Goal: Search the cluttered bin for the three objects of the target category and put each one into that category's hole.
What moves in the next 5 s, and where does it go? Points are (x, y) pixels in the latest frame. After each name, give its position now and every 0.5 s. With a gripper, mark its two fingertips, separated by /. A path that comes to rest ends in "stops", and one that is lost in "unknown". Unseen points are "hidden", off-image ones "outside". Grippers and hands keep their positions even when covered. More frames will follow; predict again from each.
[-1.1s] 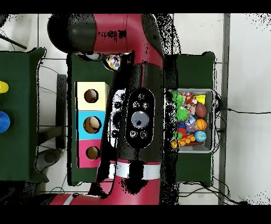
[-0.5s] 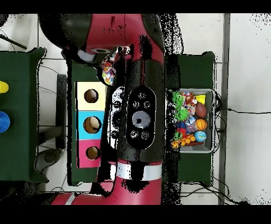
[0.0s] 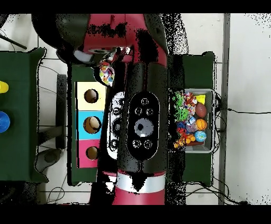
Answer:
colorful candy packet: (107, 74) (108, 77) (110, 78) (113, 80) (116, 87) (119, 92) (114, 94) (105, 94) (94, 94) (96, 94) hidden
gripper: (107, 55)/(107, 55) (108, 58)/(108, 58) (111, 58)/(111, 58) (113, 63)/(113, 63) (114, 69)/(114, 69) (116, 72)/(116, 72) (115, 74)/(115, 74) (105, 76)/(105, 76) (97, 77)/(97, 77) (96, 80)/(96, 80) (95, 79)/(95, 79)

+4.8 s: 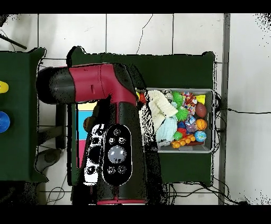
gripper: (96, 78)/(96, 78) (90, 80)/(90, 80) (82, 80)/(82, 80) (85, 77)/(85, 77) (98, 81)/(98, 81) (97, 86)/(97, 86) (87, 89)/(87, 89) (89, 92)/(89, 92) (91, 93)/(91, 93) stops

